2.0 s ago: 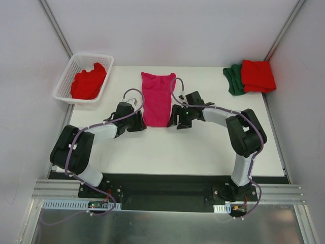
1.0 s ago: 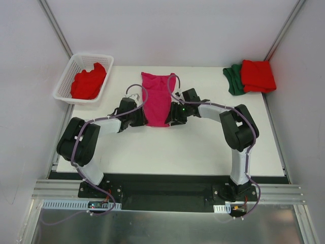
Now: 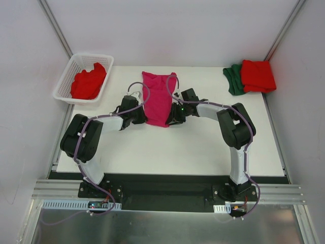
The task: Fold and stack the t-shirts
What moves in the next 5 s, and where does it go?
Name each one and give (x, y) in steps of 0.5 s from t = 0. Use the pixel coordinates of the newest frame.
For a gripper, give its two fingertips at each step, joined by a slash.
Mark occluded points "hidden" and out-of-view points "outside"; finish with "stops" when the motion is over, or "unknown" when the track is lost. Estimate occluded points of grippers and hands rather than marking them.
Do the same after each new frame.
pink t-shirt: (158, 98) (158, 100) (150, 108) (149, 111) (150, 111) (150, 111) (149, 112) stops
robot's left gripper: (147, 119)/(147, 119) (146, 121)/(146, 121) (140, 131)/(141, 131) (141, 136)/(141, 136) (144, 138)/(144, 138) (144, 138)/(144, 138) (144, 138)/(144, 138) (144, 138)/(144, 138) (145, 144)/(145, 144) (146, 138)/(146, 138) (145, 134)/(145, 134)
robot's right gripper: (166, 124)/(168, 124) (168, 125)/(169, 125) (173, 131)/(173, 131) (172, 135)/(177, 135) (167, 135)/(172, 136) (164, 135)/(169, 136) (162, 139)/(165, 140) (164, 142)/(164, 142) (168, 144)/(168, 144) (166, 138)/(166, 138) (166, 122)/(166, 122)

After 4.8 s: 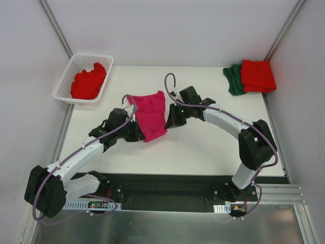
pink t-shirt: (149, 115) (149, 112) (149, 110) (148, 109) (148, 105) (147, 103) (146, 102) (145, 100) (145, 100) (145, 99) (146, 98)
robot's left gripper: (145, 137)/(145, 137) (142, 127)/(142, 127) (139, 120)/(139, 120) (136, 112)/(137, 111) (137, 102)/(137, 102) (132, 101)/(133, 101) (134, 96)/(135, 96) (126, 91)/(140, 88) (125, 89)/(140, 86) (121, 104)/(136, 102) (123, 100)/(138, 98)
robot's right gripper: (165, 128)/(165, 128) (166, 117)/(166, 117) (164, 106)/(164, 106) (163, 101)/(163, 101) (164, 90)/(164, 90) (161, 92)/(161, 92) (162, 91)/(162, 91) (165, 92)/(170, 94) (166, 100)/(171, 102) (160, 105)/(167, 108) (158, 105)/(165, 109)

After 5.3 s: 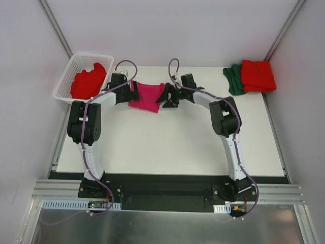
pink t-shirt: (147, 97) (148, 97) (151, 101) (159, 116) (163, 132) (162, 134) stops
robot's left gripper: (125, 100)/(140, 98) (131, 100)/(145, 98) (141, 102)/(144, 101) (151, 120)/(153, 120) (150, 140)/(156, 140) (138, 139)/(154, 139) (154, 126)/(154, 126) (169, 137)/(170, 137) (173, 142)/(173, 142) (176, 131)/(176, 131) (160, 134)/(160, 134)
robot's right gripper: (156, 103)/(163, 107) (154, 101)/(159, 105) (157, 110)/(157, 110) (166, 121)/(166, 121) (174, 137)/(179, 138) (178, 132)/(185, 133) (183, 126)/(188, 126) (187, 124)/(191, 124) (188, 124)/(192, 124) (186, 124)/(195, 125) (181, 137)/(191, 142)

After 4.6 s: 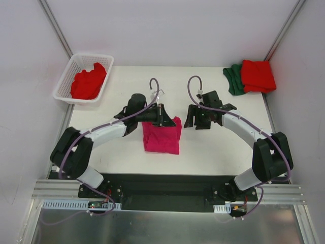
robot's left gripper: (176, 125)/(176, 125) (157, 139)/(158, 139) (144, 137)/(145, 137) (141, 134)/(142, 134) (142, 134)/(142, 134) (142, 134)/(143, 134) (144, 134)/(144, 134) (145, 135)/(145, 135) (149, 135)/(150, 135) (150, 135)/(150, 135) (144, 131)/(158, 132)
robot's right gripper: (185, 127)/(196, 128) (180, 136)/(189, 141) (176, 135)/(182, 141) (175, 134)/(181, 140) (171, 131)/(177, 137) (167, 133)/(174, 138) (163, 134)/(169, 138) (159, 135)/(165, 139) (156, 135)/(162, 139) (153, 138)/(158, 141) (157, 142)/(158, 142)

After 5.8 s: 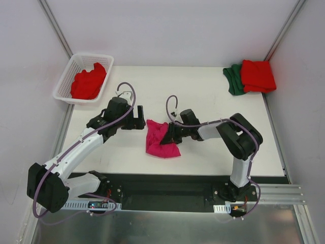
pink t-shirt: (161, 140) (172, 120) (183, 101) (204, 77) (228, 65) (253, 61) (259, 60) (259, 61) (258, 62) (256, 65) (254, 69)
robot's right gripper: (161, 144)/(162, 144) (170, 123)/(171, 123) (181, 101)/(182, 101) (200, 75)/(202, 75) (241, 62)/(242, 63) (260, 57)/(261, 58) (252, 71)/(253, 72) (252, 72)/(253, 73) (257, 60)/(257, 61) (252, 66)/(254, 72) (253, 64)/(257, 75)

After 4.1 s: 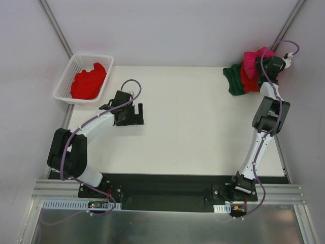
pink t-shirt: (258, 62) (256, 66) (254, 70) stops
robot's left gripper: (127, 124)/(143, 123) (129, 124)/(145, 123) (129, 123)/(145, 122) (129, 119)/(145, 118) (133, 119)/(149, 119) (136, 118)/(152, 118) (139, 118)/(154, 118) (140, 118)/(155, 118) (141, 116)/(156, 115) (144, 112)/(159, 111) (145, 113)/(159, 113)
robot's right gripper: (257, 59)/(258, 60) (252, 63)/(254, 72) (255, 63)/(259, 75) (257, 70)/(263, 81) (262, 63)/(262, 64) (253, 69)/(253, 69) (252, 70)/(252, 70) (251, 74)/(251, 74) (253, 71)/(253, 71) (258, 62)/(258, 62) (262, 62)/(262, 62)

